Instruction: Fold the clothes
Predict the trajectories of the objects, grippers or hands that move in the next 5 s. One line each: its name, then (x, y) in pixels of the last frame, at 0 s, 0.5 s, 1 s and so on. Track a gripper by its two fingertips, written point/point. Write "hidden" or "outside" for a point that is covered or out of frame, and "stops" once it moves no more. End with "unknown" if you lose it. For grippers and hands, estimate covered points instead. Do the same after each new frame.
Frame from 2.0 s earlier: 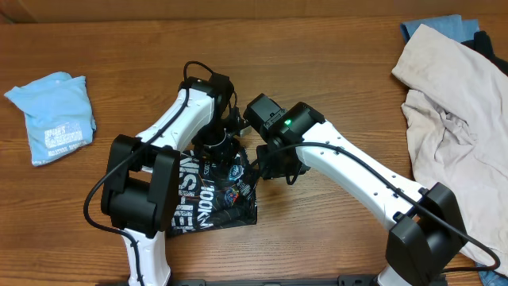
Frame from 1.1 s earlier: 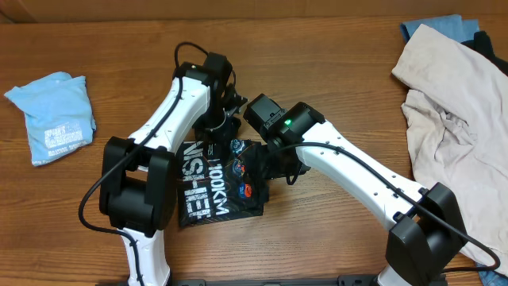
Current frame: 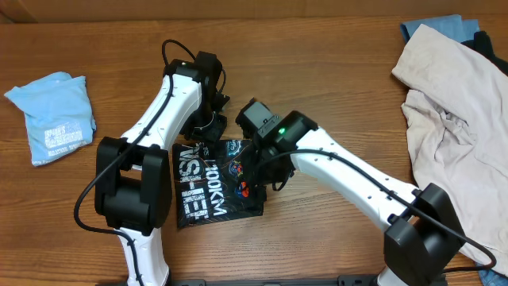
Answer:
black printed t-shirt: (219, 182) (219, 182) (212, 172) (205, 163) (198, 153) (144, 128) (98, 111) (73, 107) (60, 108) (56, 111) (59, 114)
robot's left gripper: (197, 139)/(215, 145) (206, 134)/(231, 149) (213, 161)/(229, 170) (223, 165)/(223, 165) (180, 139)/(180, 139) (122, 115)/(122, 115) (82, 90)/(83, 90) (40, 98)/(41, 98) (23, 104)/(24, 104) (15, 107)/(30, 100) (11, 111)/(37, 97)
robot's right gripper: (247, 184)/(263, 182) (250, 196)/(266, 195) (253, 194)/(269, 194) (256, 193)/(271, 193) (263, 192)/(279, 192) (290, 170)/(307, 171) (299, 166)/(316, 168) stops

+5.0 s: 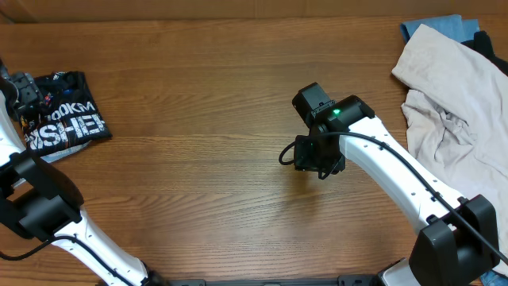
robot's left gripper: (11, 111)/(37, 97) (39, 117)/(47, 113) (42, 142)/(54, 133) (26, 115)/(43, 101) (35, 104)/(52, 92) (31, 105)/(47, 93) (17, 106)/(37, 92) (14, 115)/(41, 95) (28, 60)/(64, 42) (152, 73)/(194, 71) (178, 105)/(221, 107)
robot's right gripper: (301, 168)/(318, 170) (301, 168)/(318, 169) (302, 169)/(319, 170) (303, 169)/(321, 171) (304, 170)/(321, 171) (305, 172)/(323, 174) (305, 172)/(323, 174) (301, 167)/(321, 169) (298, 125)/(334, 132) (330, 114)/(367, 119) (351, 127)/(393, 135)

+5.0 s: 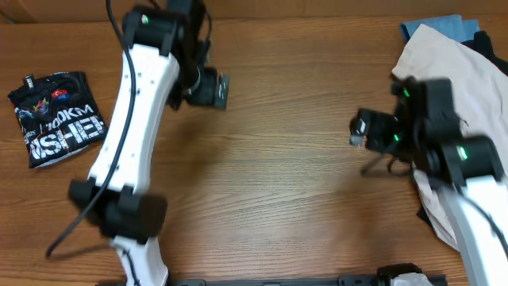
robot's left gripper: (178, 105)/(221, 107) (152, 146)/(203, 151) (130, 167)/(183, 173) (131, 167)/(183, 173) (131, 168)/(183, 174) (131, 168)/(184, 174) (131, 168)/(184, 174) (131, 168)/(184, 174) (129, 173)/(182, 179) (121, 176)/(168, 173) (135, 165)/(178, 165)
robot's right gripper: (351, 127)/(393, 135) (356, 157)/(395, 166) (353, 159)/(392, 168) (349, 161)/(387, 170) (366, 164)/(409, 166) (359, 165)/(403, 159) (351, 168)/(394, 161) stops

